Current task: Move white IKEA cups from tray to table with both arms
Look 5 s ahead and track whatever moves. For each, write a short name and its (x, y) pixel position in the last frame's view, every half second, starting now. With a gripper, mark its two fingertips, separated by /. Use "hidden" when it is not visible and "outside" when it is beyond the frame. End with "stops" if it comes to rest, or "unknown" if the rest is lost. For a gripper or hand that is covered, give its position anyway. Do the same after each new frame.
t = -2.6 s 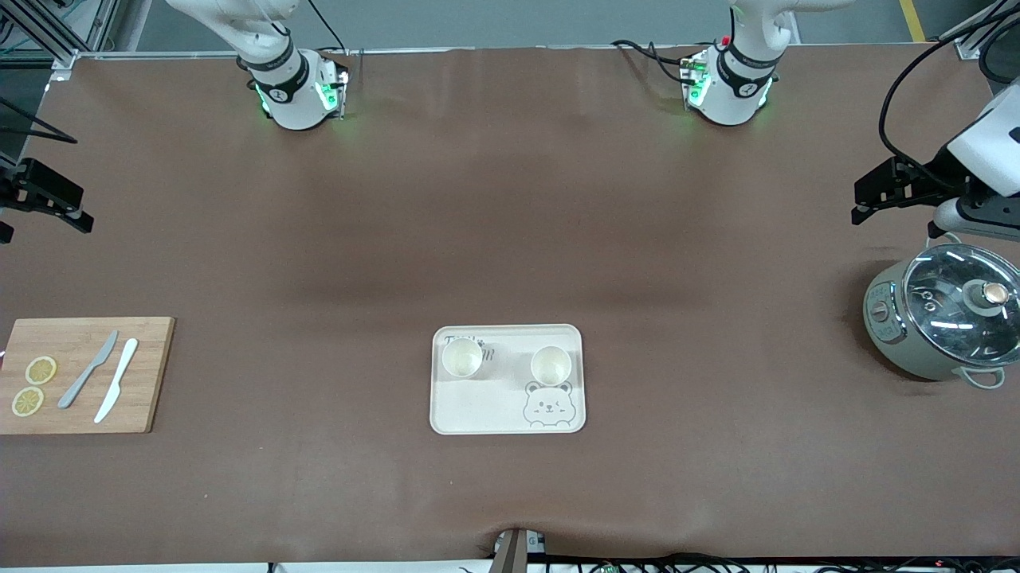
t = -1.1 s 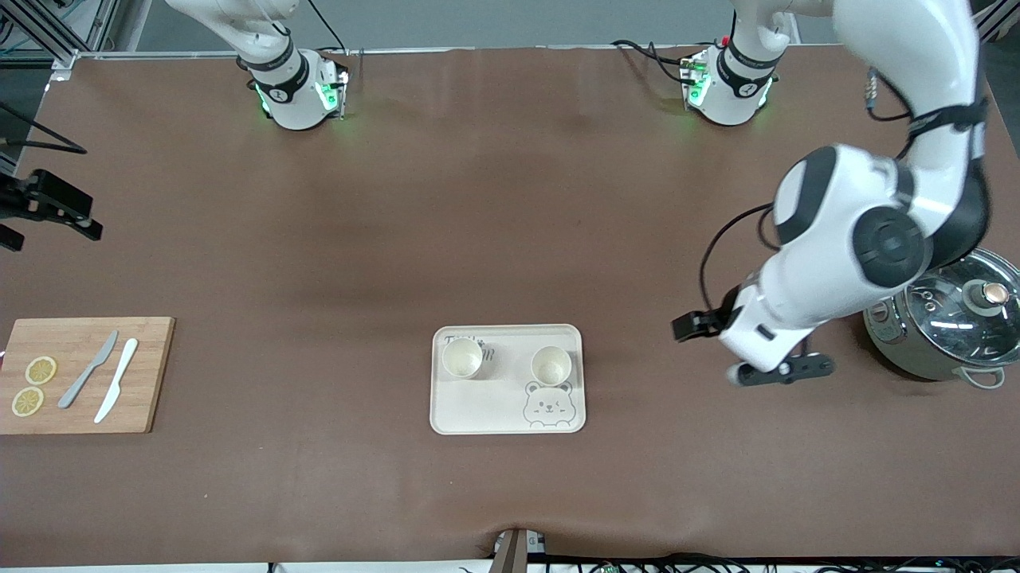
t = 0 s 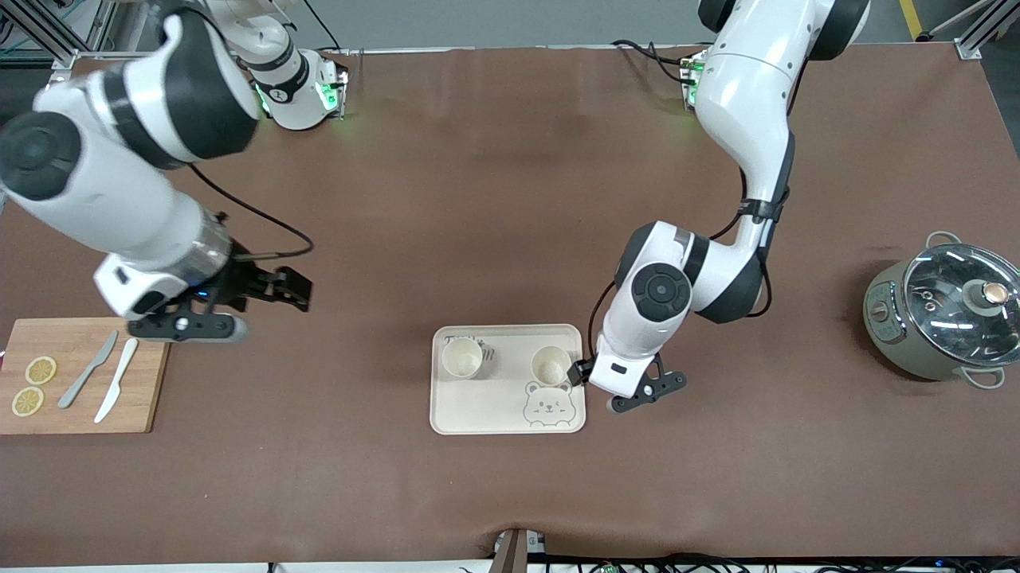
white cup: (550, 366) (550, 366) (550, 366) (550, 366) (553, 363) (585, 357) (682, 320) (767, 262) (751, 272) (735, 283) (746, 281)
robot's left gripper: (583, 381)/(625, 364) (554, 374)/(594, 355) (550, 369)/(589, 351) (548, 362)/(581, 347) (563, 360)/(569, 357) (593, 360)/(595, 359) (693, 327)/(695, 327) (781, 270)/(783, 270) (753, 288)/(754, 288) (740, 293)/(742, 293) (756, 290)/(757, 290)
robot's right gripper: (246, 306)/(304, 306) (351, 322)/(404, 328) (370, 341)/(418, 346) (401, 348)/(447, 351) (407, 352)/(452, 355) (412, 356)/(456, 358) (416, 358)/(459, 360) (420, 359)/(462, 360) (434, 361)/(452, 361) (444, 361)/(446, 361) (438, 363)/(440, 363)

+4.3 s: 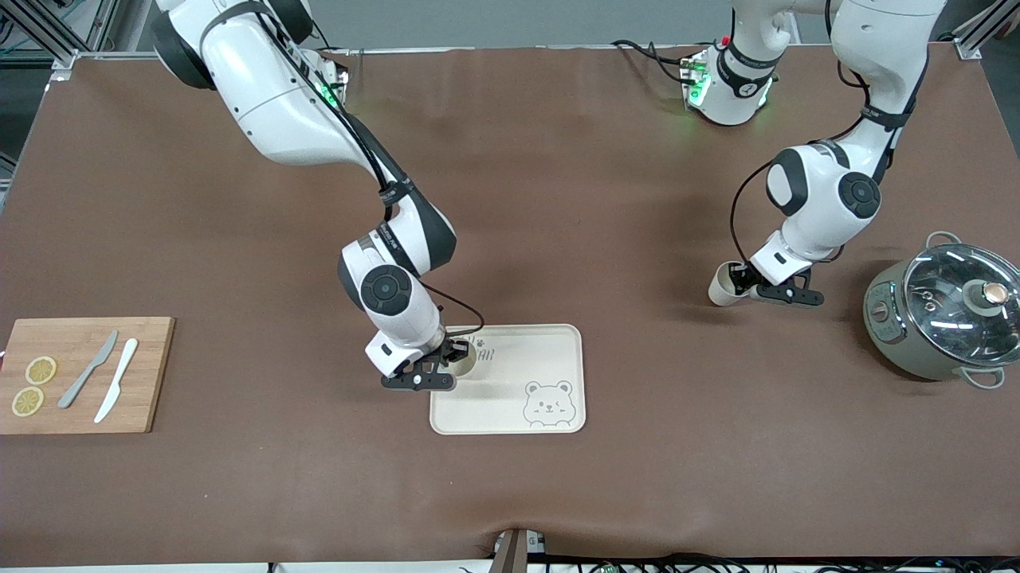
white cup: (456, 357) (457, 358) (402, 368) (305, 362) (258, 364) (220, 366) (224, 372) (229, 374) (234, 372) (237, 368) (240, 364)
white cup: (732, 283) (743, 282) (750, 280) stops
robot's left gripper: (739, 294)/(740, 294) (748, 292)/(750, 292) (755, 287)/(760, 287) (743, 279)/(776, 284) (763, 280)/(806, 283) (796, 319)/(843, 321) (863, 291)/(923, 297) (903, 228)/(973, 233) (885, 190)/(953, 198) (865, 179)/(934, 186) (866, 208)/(935, 214)
robot's right gripper: (442, 361)/(445, 361) (445, 364)/(447, 364) (390, 374)/(391, 374) (286, 372)/(287, 372) (208, 367)/(210, 366) (202, 377)/(204, 376) (208, 384)/(209, 383) (215, 387)/(217, 386) (225, 381)/(227, 380) (227, 376)/(228, 375) (221, 379)/(235, 371)

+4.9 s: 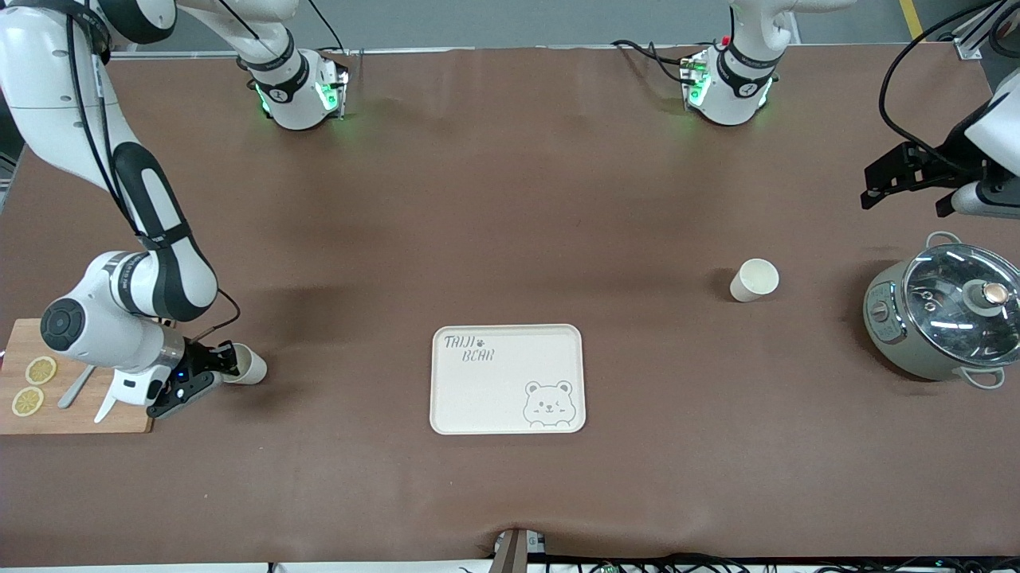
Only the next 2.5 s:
robot's left gripper: (865, 204)/(934, 211) (885, 211)/(956, 220) (891, 220)/(962, 229) (883, 226)/(953, 235) (887, 240)/(958, 248) (887, 243)/(958, 251)
robot's right gripper: (226, 376)/(234, 371) (187, 389)/(223, 366) (119, 319)/(171, 304) (82, 219)/(141, 213) (47, 178)/(112, 175) (32, 194)/(97, 193)

